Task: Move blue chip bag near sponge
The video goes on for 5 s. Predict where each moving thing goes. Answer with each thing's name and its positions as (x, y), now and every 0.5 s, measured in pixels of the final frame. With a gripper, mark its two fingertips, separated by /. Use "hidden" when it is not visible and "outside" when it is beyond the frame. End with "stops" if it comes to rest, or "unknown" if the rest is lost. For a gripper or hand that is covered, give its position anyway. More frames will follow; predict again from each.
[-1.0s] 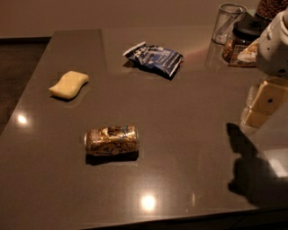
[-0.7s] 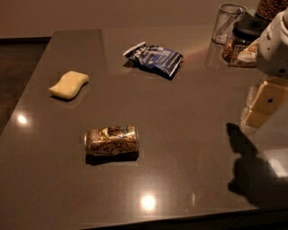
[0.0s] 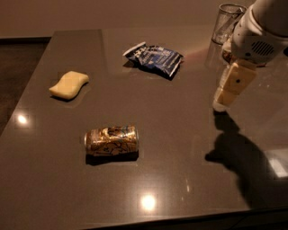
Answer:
blue chip bag: (155, 59) (155, 59) (155, 59) (155, 59) (155, 59) (155, 59) (155, 59) (144, 60) (139, 59) (130, 63) (114, 69)
robot gripper: (218, 108)/(224, 48) (192, 91)/(207, 42) (178, 83)/(195, 42) (170, 79)/(188, 43) (165, 78)/(183, 46) (160, 77)/(178, 48) (155, 76)/(172, 51) (156, 72)/(161, 62) (155, 70)/(157, 65) (148, 69)/(150, 64) (134, 72)/(135, 68)

